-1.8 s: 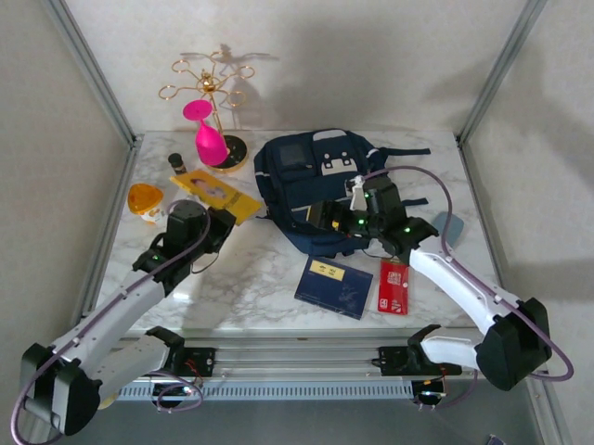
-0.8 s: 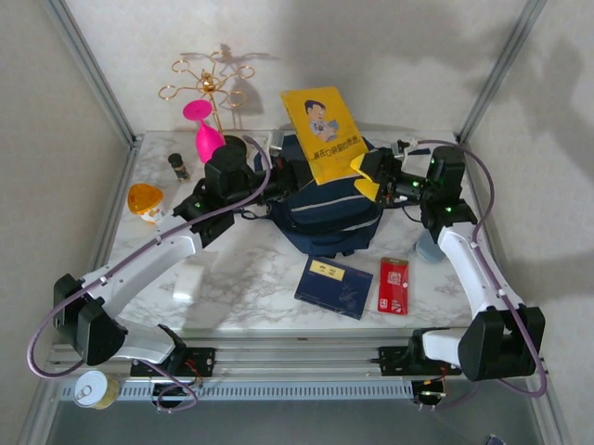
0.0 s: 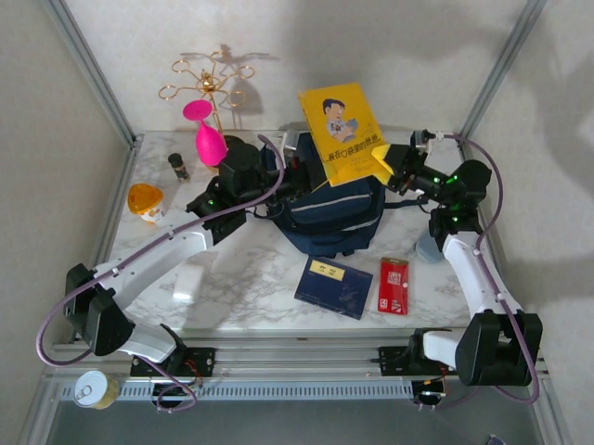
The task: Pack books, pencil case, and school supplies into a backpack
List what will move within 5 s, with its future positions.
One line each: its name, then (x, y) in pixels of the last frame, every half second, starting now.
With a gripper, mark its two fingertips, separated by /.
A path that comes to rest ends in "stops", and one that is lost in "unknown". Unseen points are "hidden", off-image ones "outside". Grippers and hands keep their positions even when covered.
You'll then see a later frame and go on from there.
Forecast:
yellow book: (343, 133) (348, 138) (404, 171) (419, 197) (408, 204) (363, 214) (321, 199) (311, 189) (313, 190) (319, 188) (322, 187)
left gripper: (326, 177)/(328, 181) (329, 174)/(330, 179) (325, 198)/(341, 208) (348, 239)/(356, 238) (346, 220)/(350, 218) (336, 185)/(340, 183) (331, 169)/(335, 167) (330, 170)/(334, 168) (327, 176)/(331, 174) (324, 184)/(328, 182) (318, 199)/(321, 203)
right gripper: (372, 152)/(373, 171) (372, 161)/(373, 165) (415, 185)/(417, 189) (428, 206)/(430, 210) (418, 212)/(420, 216) (379, 223)/(380, 227) (336, 206)/(337, 210) (321, 204)/(322, 207) (325, 205)/(326, 210) (338, 194)/(338, 202) (353, 209)/(351, 220)

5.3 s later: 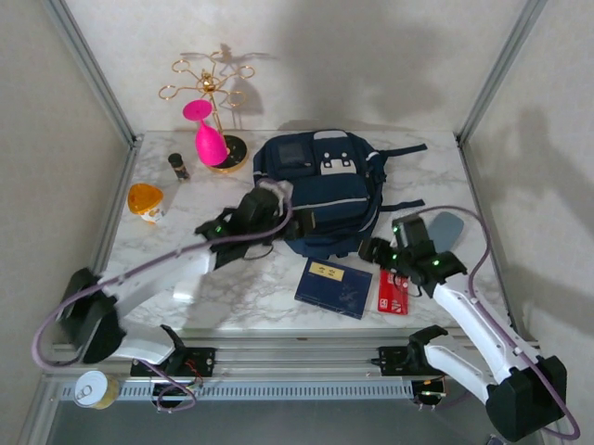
dark blue book: (334, 286) (334, 286) (302, 282) (293, 282) (291, 283) (285, 284) (283, 285) (278, 272) (272, 255) (270, 233) (270, 224)
left gripper: (311, 214)/(314, 227) (269, 250)/(278, 264) (264, 257)/(273, 270) (272, 271)/(278, 284) (275, 279)/(278, 290) (274, 281)/(277, 291) (274, 284)/(277, 290) (268, 270)/(270, 275) (260, 253)/(261, 257) (262, 230)/(262, 234) (265, 224)/(265, 228)
right gripper: (363, 242)/(360, 254) (344, 280)/(341, 295) (293, 288)/(290, 302) (301, 269)/(300, 283) (293, 266)/(292, 280) (287, 267)/(286, 281) (293, 269)/(293, 282) (289, 260)/(291, 270) (282, 248)/(286, 256) (283, 230)/(292, 240) (292, 225)/(304, 236)

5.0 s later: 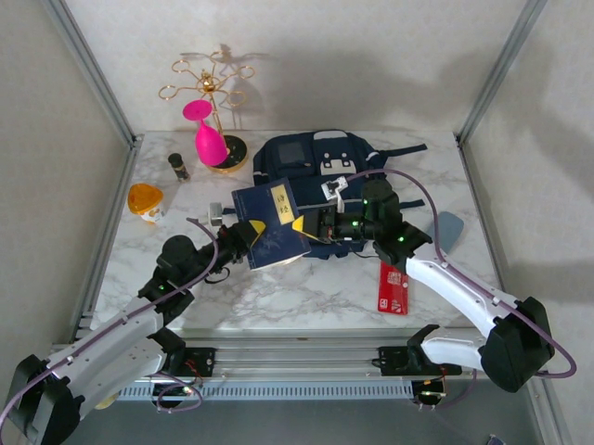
dark blue book: (270, 224) (289, 217) (302, 212) (368, 200) (410, 197) (411, 203) (395, 206) (352, 204) (319, 203) (322, 205) (320, 200)
left gripper: (265, 224)/(265, 228) (281, 217)/(281, 221) (291, 214)/(290, 219) (322, 221)/(320, 232) (338, 225)/(338, 236) (335, 222)/(337, 225) (332, 215)/(335, 214) (328, 202)/(332, 201) (324, 192)/(328, 190) (323, 194)/(326, 192) (320, 197)/(324, 195)
right gripper: (292, 225)/(304, 236) (298, 221)/(321, 239) (316, 215)/(324, 223) (380, 205)/(382, 209) (419, 203)/(421, 207) (420, 209)/(422, 213) (405, 211)/(408, 216) (364, 206)/(369, 212) (333, 203)/(339, 212) (339, 217)/(339, 225) (334, 230)/(334, 237)

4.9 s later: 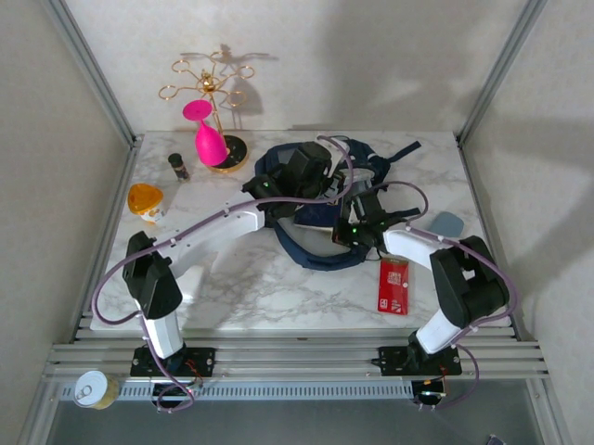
navy backpack: (320, 201) (320, 204) (329, 203) (332, 203) (332, 203) (333, 201) (326, 197) stops
left gripper: (321, 196)/(325, 194) (316, 200)/(320, 198) (368, 192)/(371, 203) (301, 161)/(308, 175) (281, 202)/(289, 221) (285, 209)/(288, 214) (286, 217)/(288, 221) (291, 223)/(293, 226) stops
right gripper: (333, 234)/(333, 240) (339, 218)/(339, 224) (387, 198)/(386, 206) (357, 209)/(355, 219) (351, 248)/(346, 261) (358, 242)/(355, 252) (356, 226)/(353, 238) (320, 247)/(320, 261) (304, 248)/(303, 263) (300, 243)/(302, 255) (300, 244)/(302, 251)

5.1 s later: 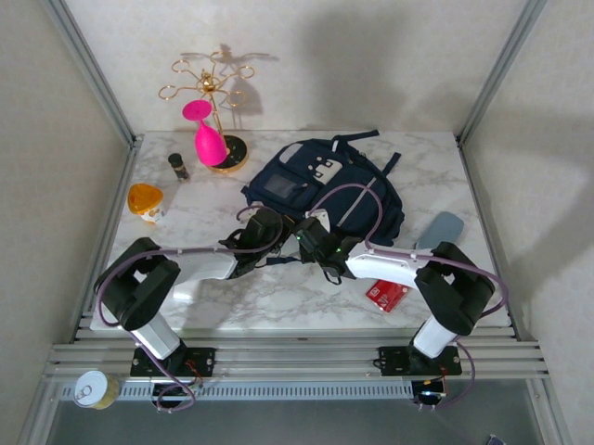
navy backpack: (326, 195) (323, 197) (318, 199) (312, 200) (305, 202) (300, 204) (299, 206) (295, 207) (291, 209) (286, 211) (278, 210)
left gripper: (293, 222)/(295, 225) (284, 216)/(286, 220) (275, 213)/(277, 217) (272, 217)/(274, 221) (269, 221)/(270, 225) (275, 221)/(281, 231) (281, 238)/(287, 247) (282, 249)/(286, 255) (279, 252)/(282, 257) (277, 255)/(279, 259) (249, 247)/(251, 250)
right gripper: (300, 245)/(302, 250) (310, 256)/(311, 262) (317, 262)/(318, 268) (319, 261)/(320, 267) (321, 260)/(322, 266) (309, 260)/(310, 266) (300, 261)/(301, 267) (296, 262)/(297, 268) (294, 263)/(295, 269) (291, 264)/(293, 270) (305, 254)/(307, 260)

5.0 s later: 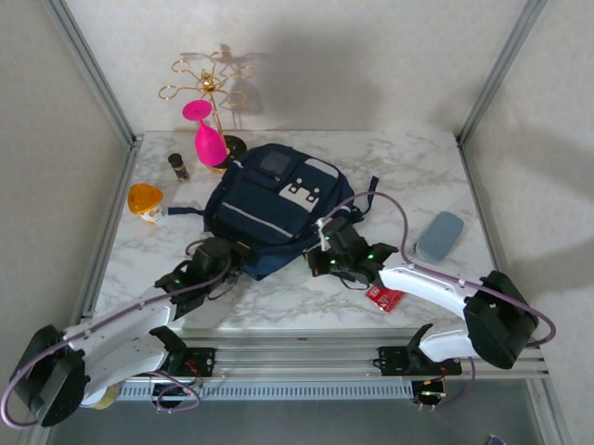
navy backpack: (278, 210) (271, 211) (271, 211) (273, 212) (273, 212) (273, 211) (274, 211) (276, 211) (280, 214) (291, 216) (297, 208)
left gripper: (249, 247)/(251, 250) (231, 252)/(233, 256) (232, 252)/(234, 256) (244, 223)/(255, 239) (265, 223)/(274, 242) (269, 223)/(276, 240) (270, 223)/(277, 239) (272, 223)/(278, 239) (276, 221)/(282, 236) (298, 188)/(303, 200) (303, 172)/(309, 184)
right gripper: (305, 254)/(307, 260) (336, 240)/(337, 245) (329, 224)/(330, 235) (311, 201)/(311, 214) (306, 201)/(305, 210) (303, 204)/(302, 209) (308, 203)/(307, 208) (313, 202)/(312, 207) (322, 205)/(321, 210) (332, 211)/(331, 216) (328, 213)/(327, 218)

